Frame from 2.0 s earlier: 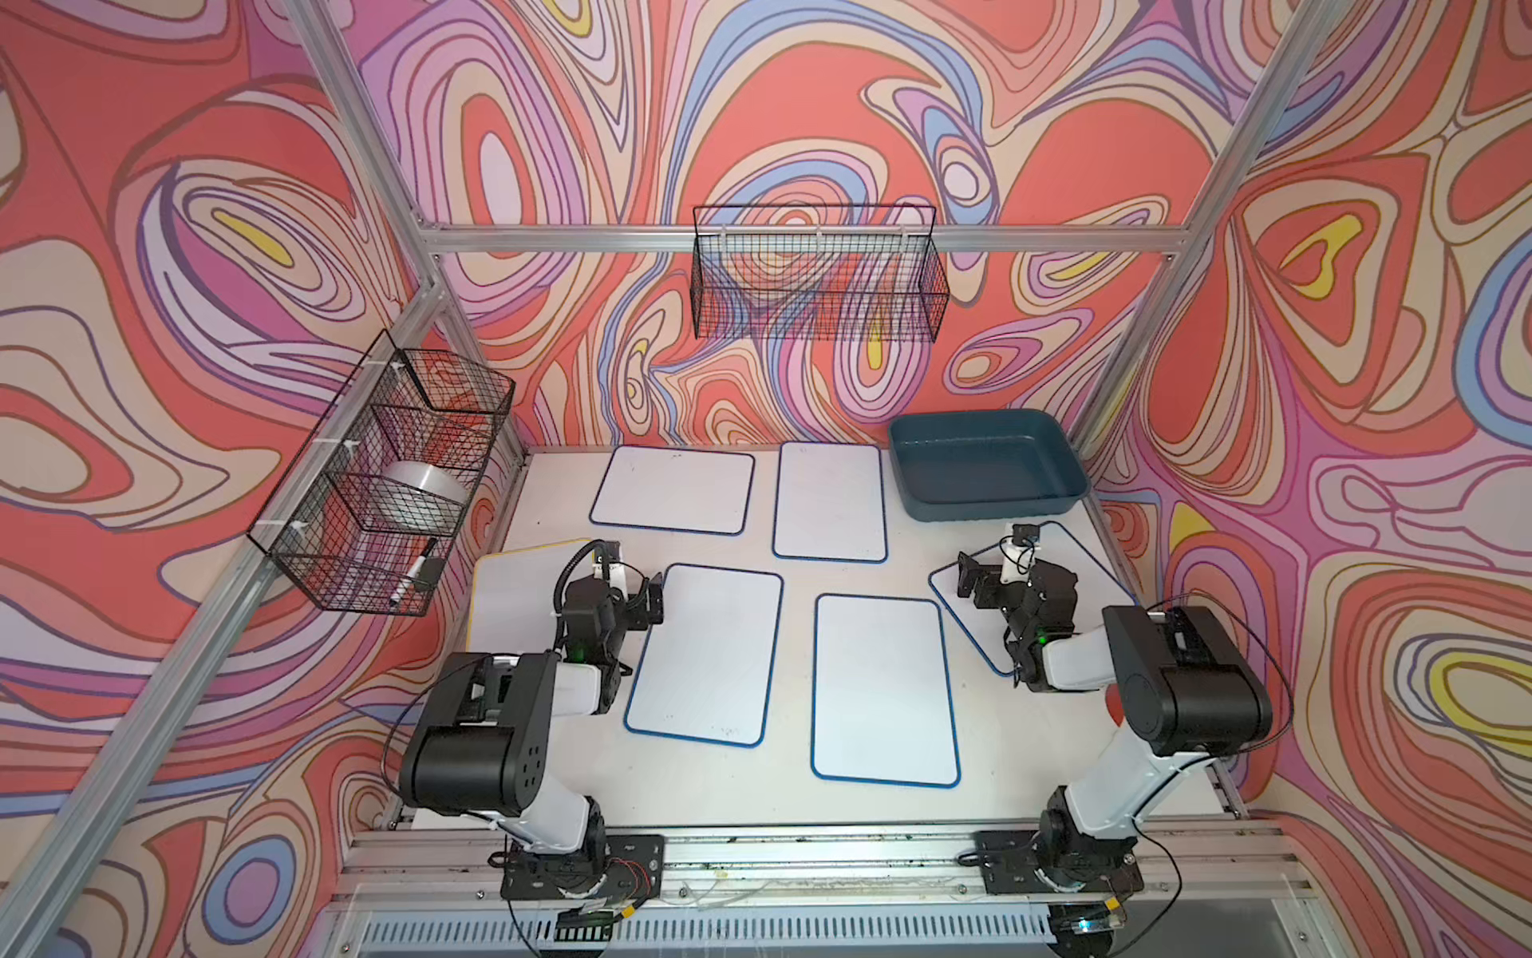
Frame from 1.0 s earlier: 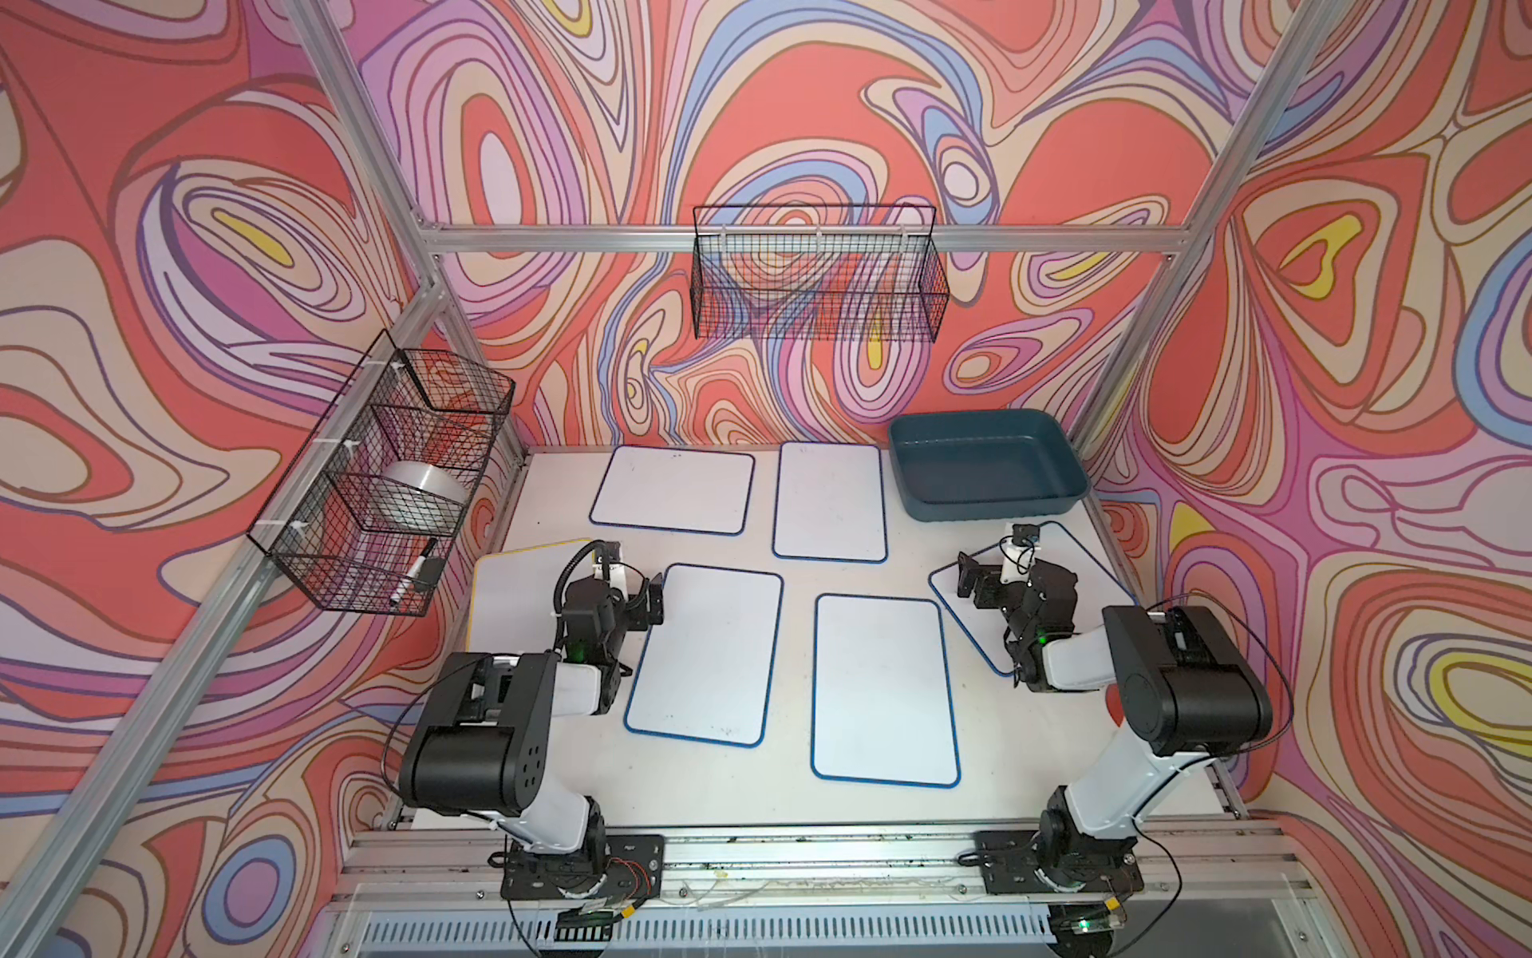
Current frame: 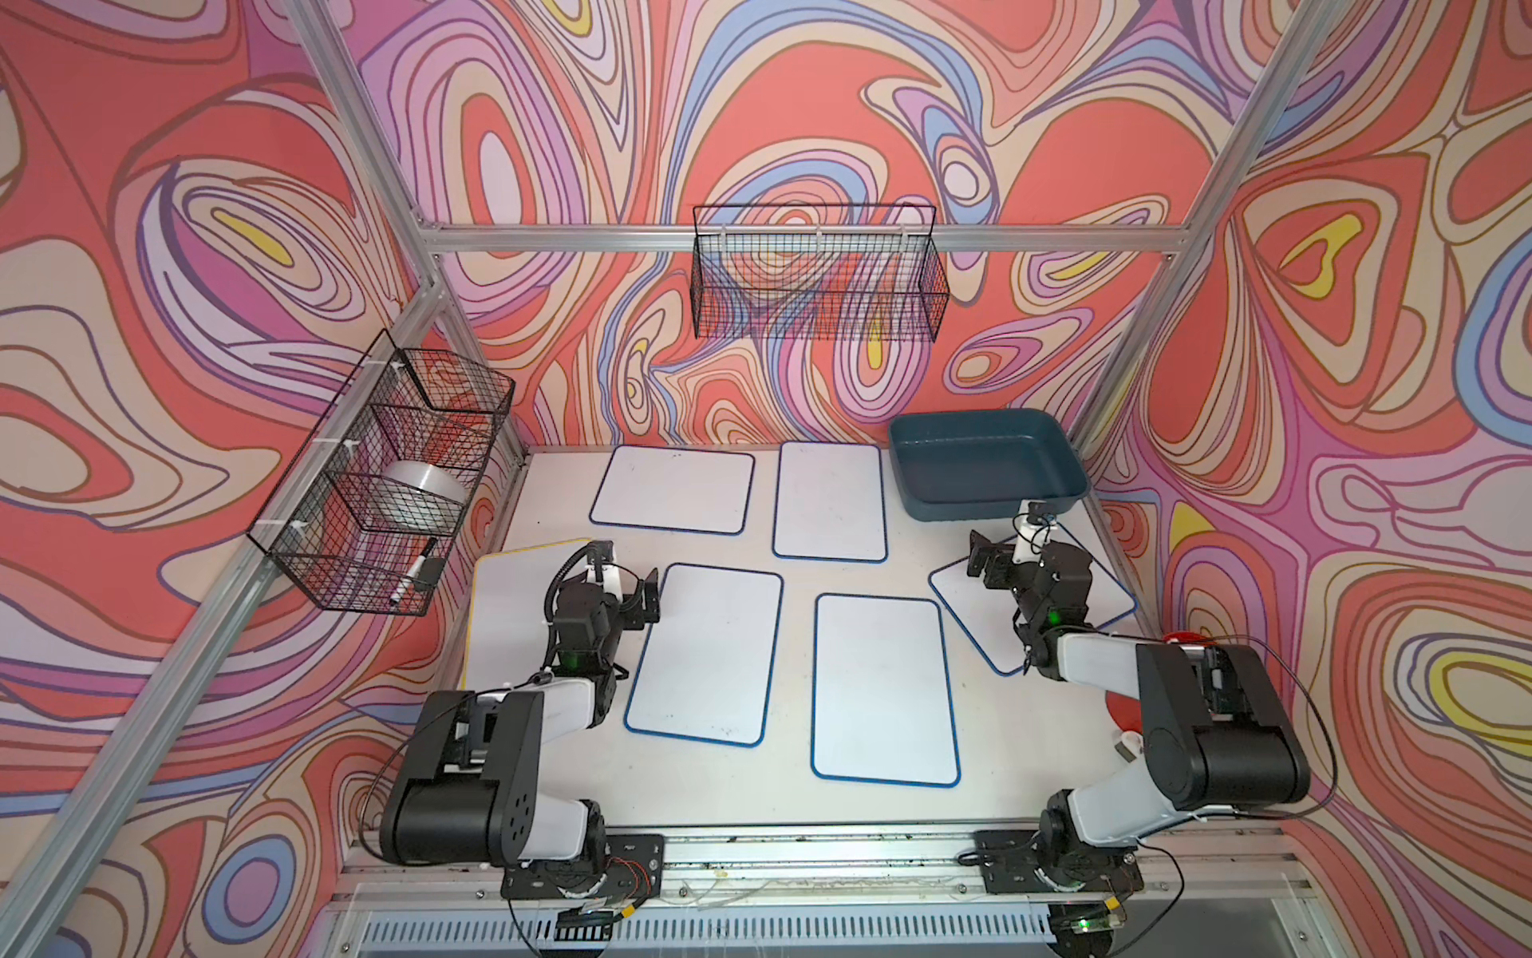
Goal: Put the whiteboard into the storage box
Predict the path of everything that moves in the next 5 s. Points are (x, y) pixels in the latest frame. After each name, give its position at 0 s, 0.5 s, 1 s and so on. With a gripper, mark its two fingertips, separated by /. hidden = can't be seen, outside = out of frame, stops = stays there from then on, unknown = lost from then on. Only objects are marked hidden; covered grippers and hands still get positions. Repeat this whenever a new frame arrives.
robot's left gripper: (592, 571)/(649, 572) (583, 563)/(637, 544) (712, 627)/(756, 615) (777, 681)/(823, 671) (795, 686)/(839, 674) (797, 684)/(840, 671) (797, 680)/(841, 665) (799, 665)/(841, 650) (801, 649)/(841, 635) stops
robot's right gripper: (974, 534)/(1029, 537) (947, 528)/(983, 547) (932, 592)/(966, 622) (910, 637)/(949, 664) (891, 640)/(929, 663) (888, 636)/(925, 660) (888, 634)/(923, 657) (891, 633)/(925, 656) (897, 634)/(928, 661) (905, 623)/(932, 654) (909, 593)/(928, 621)

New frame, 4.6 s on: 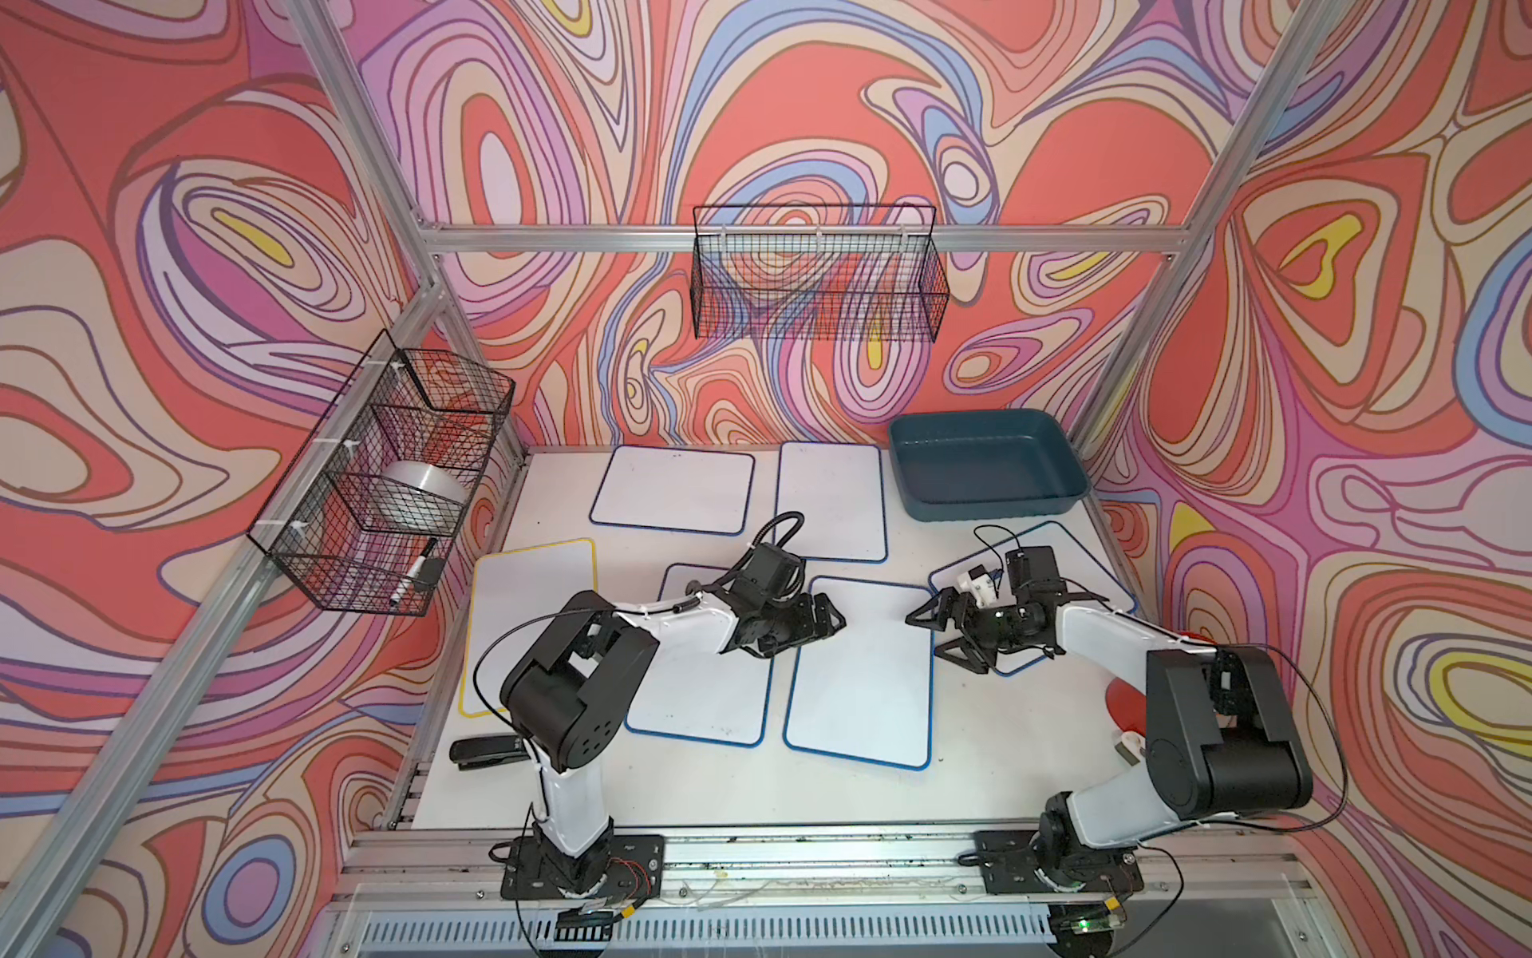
robot's left gripper: (803, 639)/(842, 626) (802, 637)/(841, 624) (802, 637)/(841, 623) (802, 636)/(840, 621) (803, 635)/(841, 619) (804, 622)/(841, 606) (807, 607)/(838, 588) (808, 612)/(840, 594) (815, 627)/(852, 615) (799, 614)/(838, 604) (812, 614)/(849, 605)
robot's right gripper: (906, 620)/(931, 651) (909, 587)/(927, 614) (911, 583)/(925, 609) (912, 572)/(922, 598) (910, 591)/(926, 616) (904, 607)/(927, 631) (902, 614)/(925, 640) (897, 640)/(927, 667) (899, 620)/(935, 640) (907, 612)/(947, 628) (898, 594)/(936, 610)

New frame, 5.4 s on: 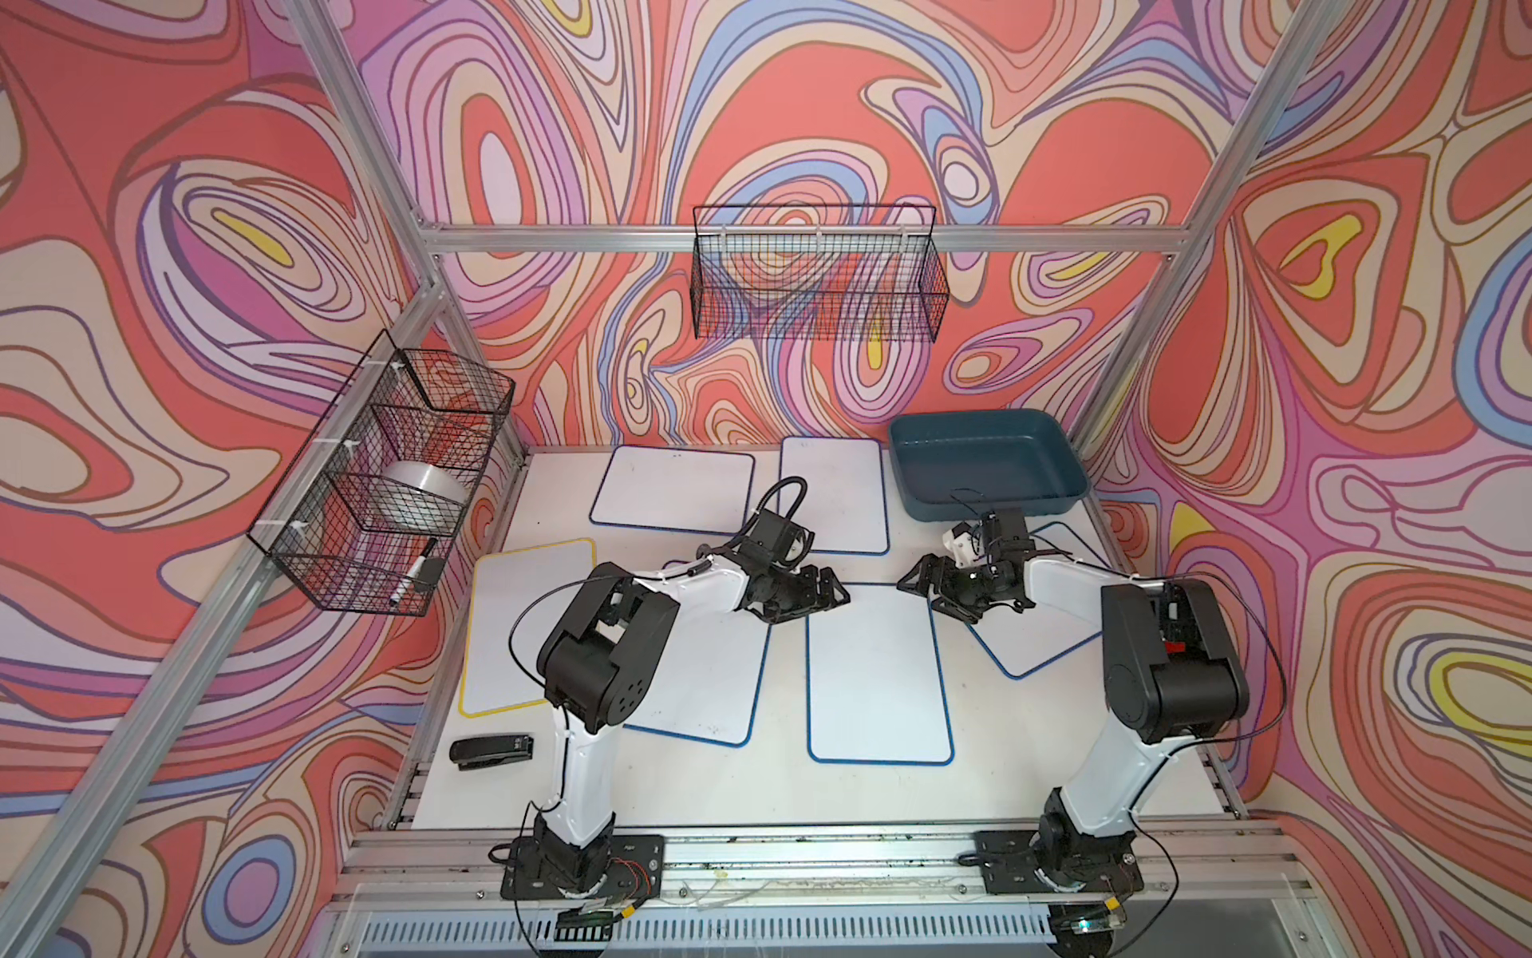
blue-framed whiteboard: (874, 671) (856, 667) (854, 661) (861, 656) (872, 664) (868, 663) (866, 656) (878, 611) (908, 542) (957, 478) (990, 450)
robot's left gripper: (809, 612)/(846, 602) (799, 604)/(837, 594) (797, 601)/(835, 591) (815, 605)/(852, 596) (820, 609)/(855, 599) (817, 608)/(849, 596) (810, 608)/(840, 593) (786, 592)/(817, 574) (772, 584)/(804, 568) (763, 597)/(796, 581) (760, 608)/(793, 591)
robot's right gripper: (896, 586)/(927, 605) (891, 582)/(917, 604) (897, 573)/(916, 593) (885, 572)/(895, 585) (887, 582)/(897, 595) (897, 582)/(907, 593) (906, 589)/(907, 590) (929, 542)/(930, 544) (970, 480)/(971, 481) (1033, 449)/(1033, 450) (1062, 433)/(1062, 434)

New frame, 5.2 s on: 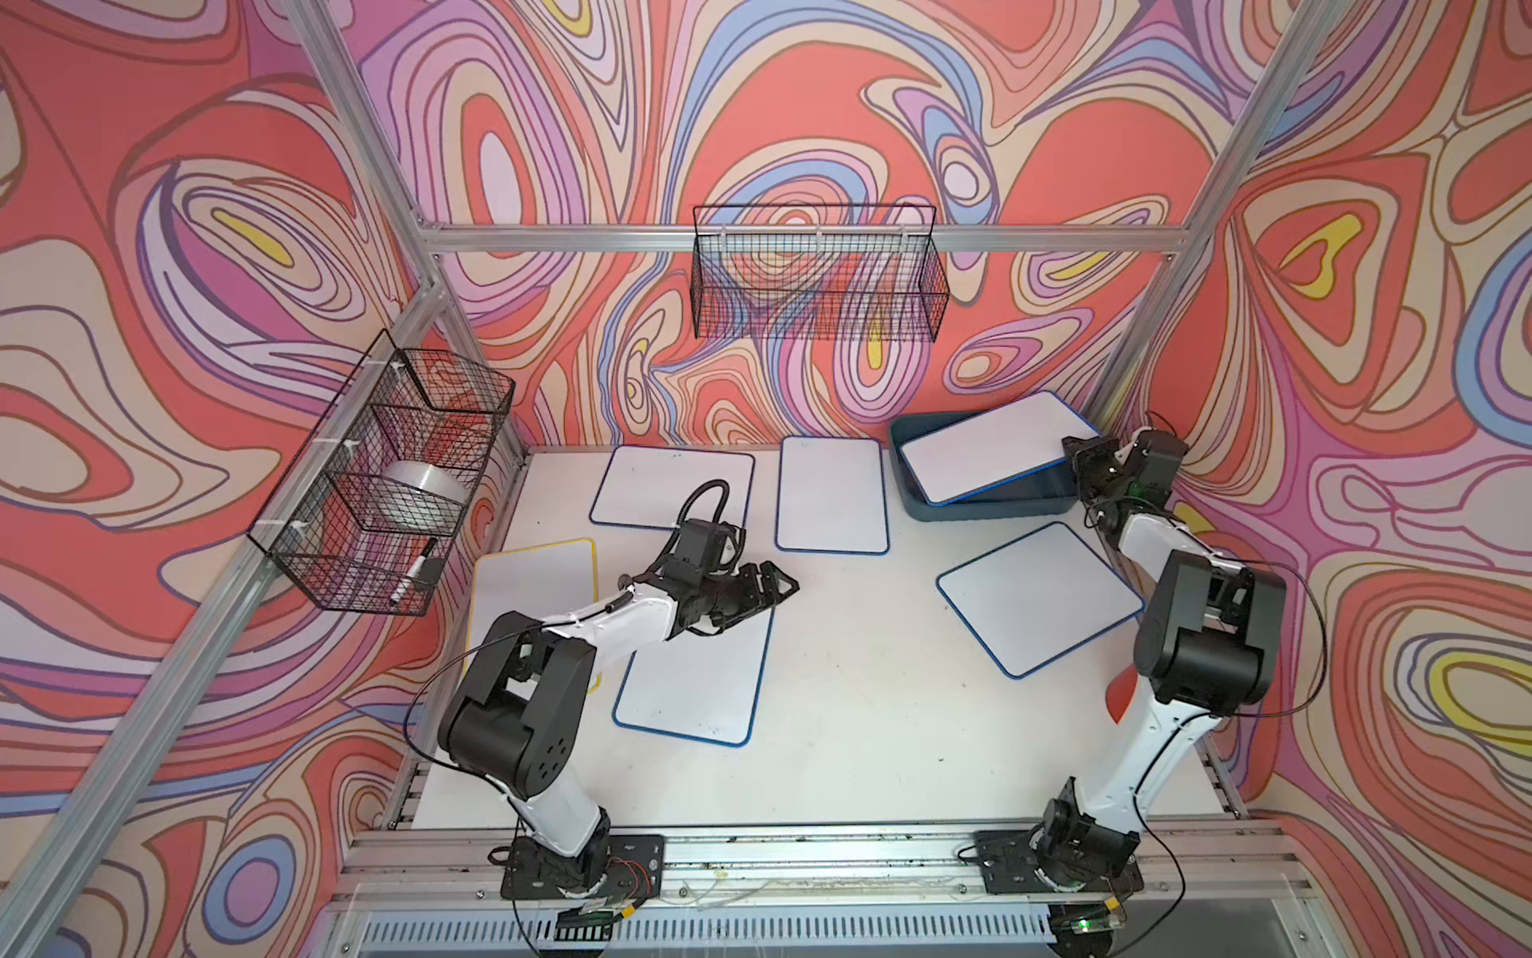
blue-framed whiteboard: (998, 448) (994, 452) (986, 457) (976, 466) stops
robot's left gripper: (759, 605)/(792, 588) (757, 609)/(791, 593) (756, 607)/(790, 590) (755, 609)/(788, 592) (756, 607)/(790, 591) (756, 608)/(790, 591) (755, 615)/(791, 600) (734, 615)/(768, 598) (681, 614)/(717, 593) (630, 631)/(674, 614) (626, 645)/(669, 627)
robot's right gripper: (1069, 438)/(1070, 440) (1068, 440)/(1068, 442) (1051, 434)/(1054, 445) (1051, 444)/(1061, 463) (1059, 425)/(1071, 443) (996, 449)/(1011, 463) (935, 532)/(952, 543) (840, 587)/(858, 593) (785, 609)/(802, 612) (768, 604)/(785, 608) (766, 605)/(782, 608)

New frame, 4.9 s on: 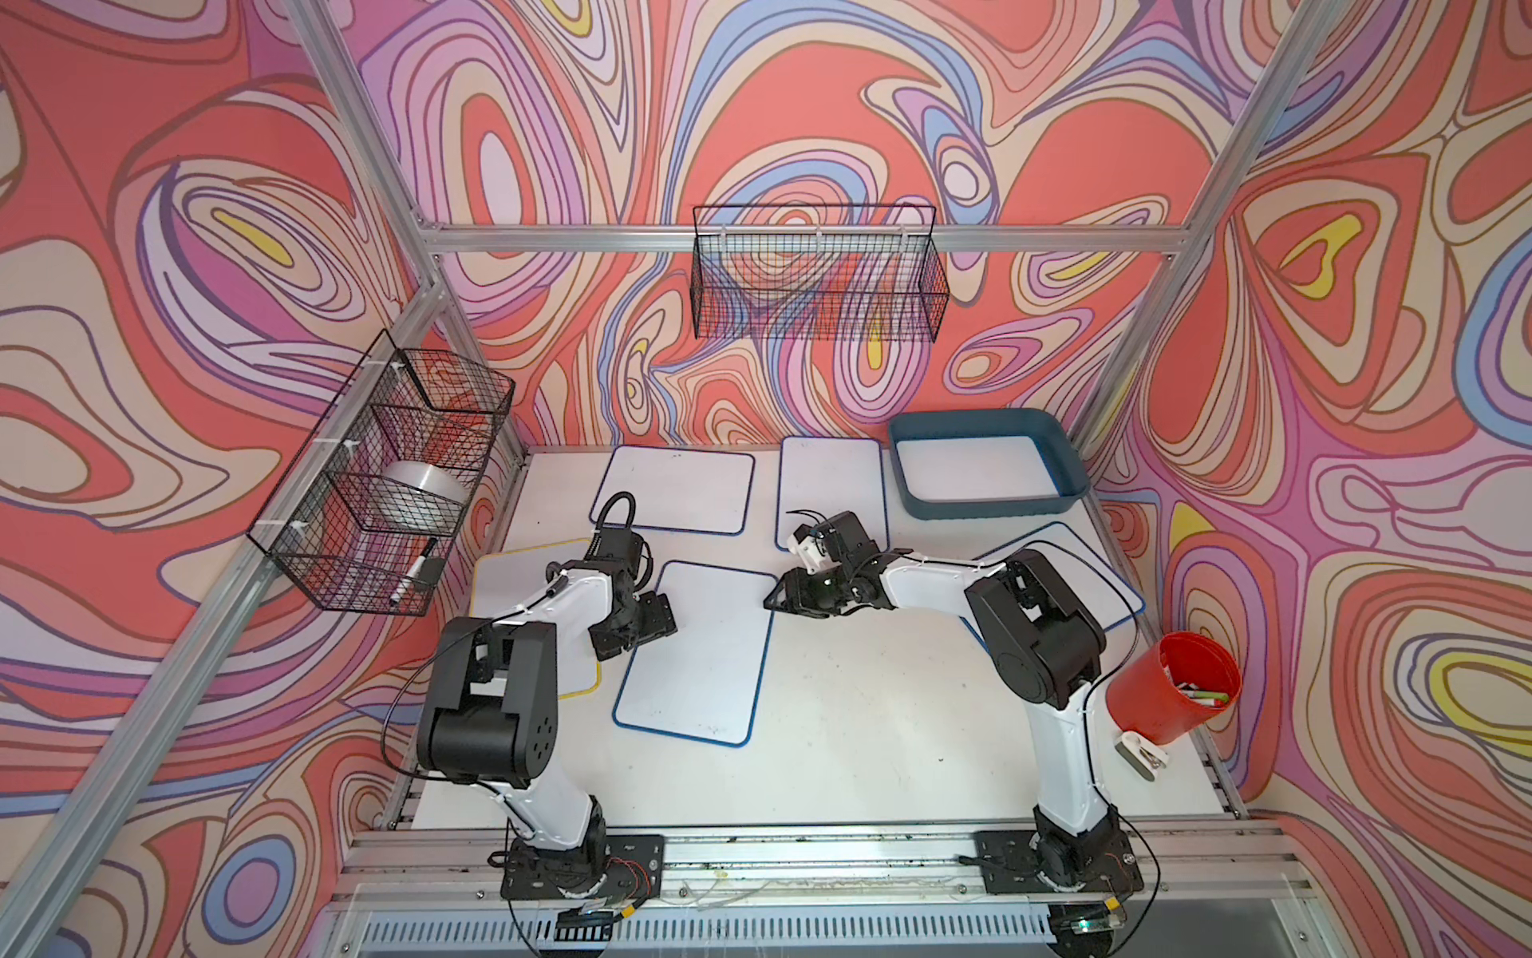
blue-framed whiteboard: (697, 651) (708, 650) (727, 650) (732, 651) (737, 651) (742, 644) (742, 644) (756, 635) (771, 625) (771, 625) (756, 627)
robot's left gripper: (623, 647)/(667, 629) (643, 648)/(684, 629) (663, 662)/(705, 645) (664, 663)/(706, 645) (670, 663)/(711, 643) (673, 662)/(713, 641) (673, 661)/(713, 638) (701, 641)/(738, 621) (703, 642)/(739, 622) (700, 644)/(737, 622) (687, 644)/(724, 620)
robot's right gripper: (766, 605)/(782, 608) (761, 601)/(776, 605) (764, 586)/(780, 591) (783, 580)/(798, 585) (770, 589)/(783, 597) (768, 583)/(779, 593) (769, 579)/(779, 591) (751, 596)/(761, 609) (795, 579)/(809, 588) (812, 583)/(829, 587) (784, 586)/(800, 592)

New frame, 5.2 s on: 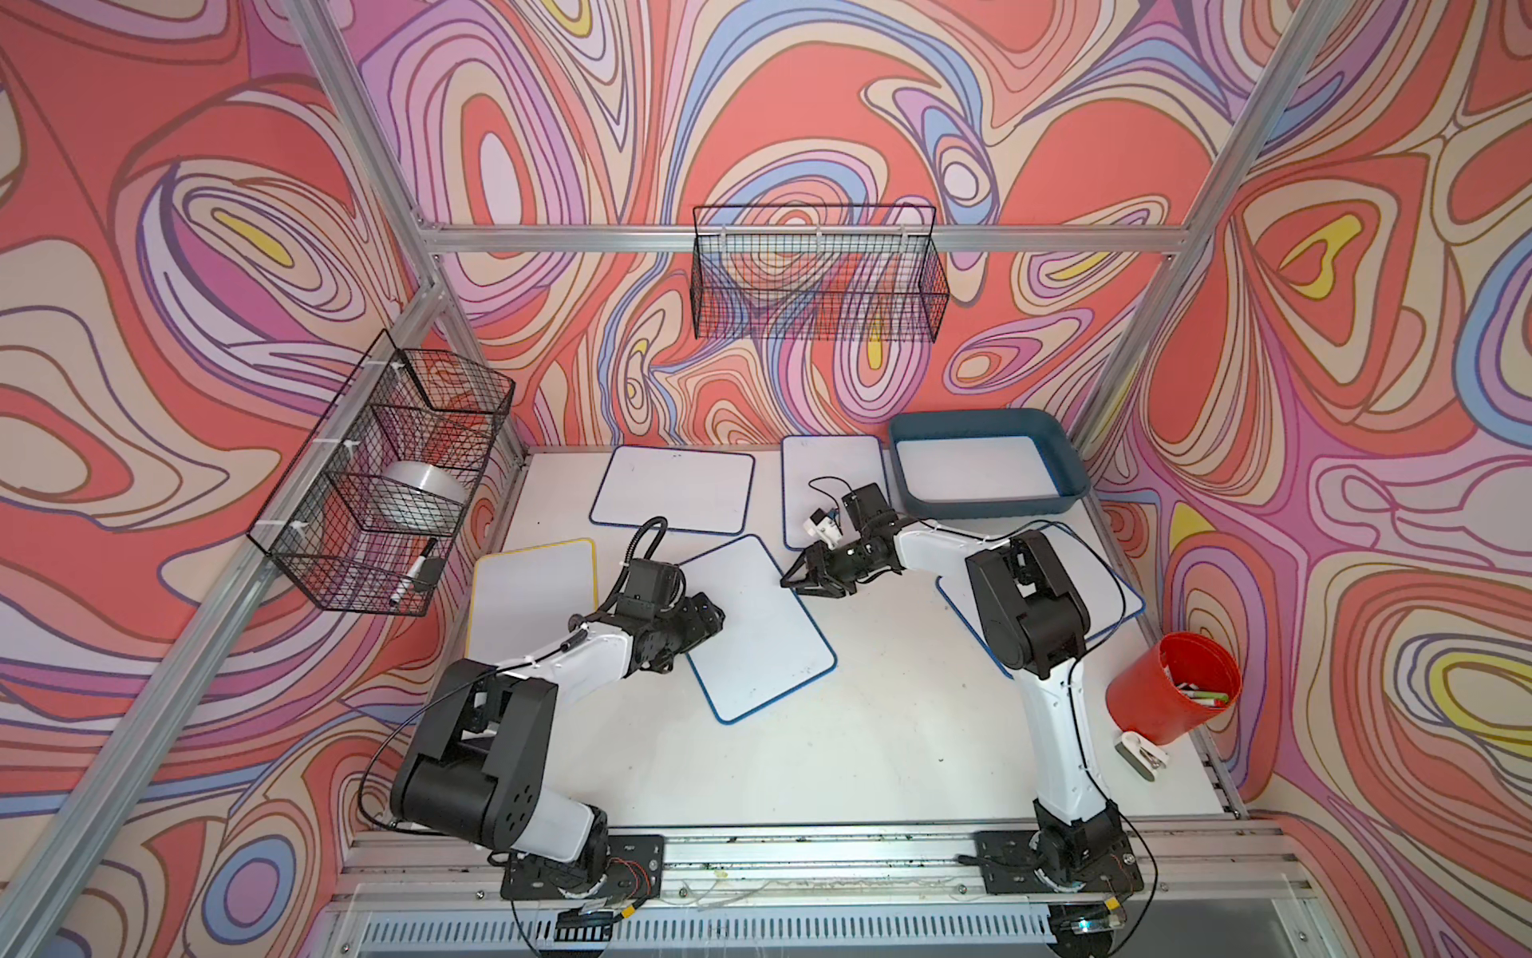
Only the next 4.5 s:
blue-framed whiteboard: (749, 627) (743, 635) (742, 641) (736, 639) (731, 632) (728, 624) (726, 621) (727, 617) (728, 598) (725, 587)
robot's left gripper: (682, 644)/(719, 619) (671, 645)/(708, 619) (676, 662)/(711, 633) (672, 654)/(705, 623) (668, 641)/(701, 610) (667, 626)/(697, 597) (664, 621)/(692, 591) (665, 626)/(690, 596) (671, 579)/(693, 552) (688, 546)/(708, 525)
robot's right gripper: (781, 585)/(795, 593) (777, 592)/(788, 603) (774, 589)/(785, 602) (773, 590)/(784, 602) (773, 591)/(784, 602) (772, 590)/(782, 601) (769, 584)/(779, 596) (767, 580)/(777, 591) (767, 580)/(777, 591) (753, 601)/(762, 613)

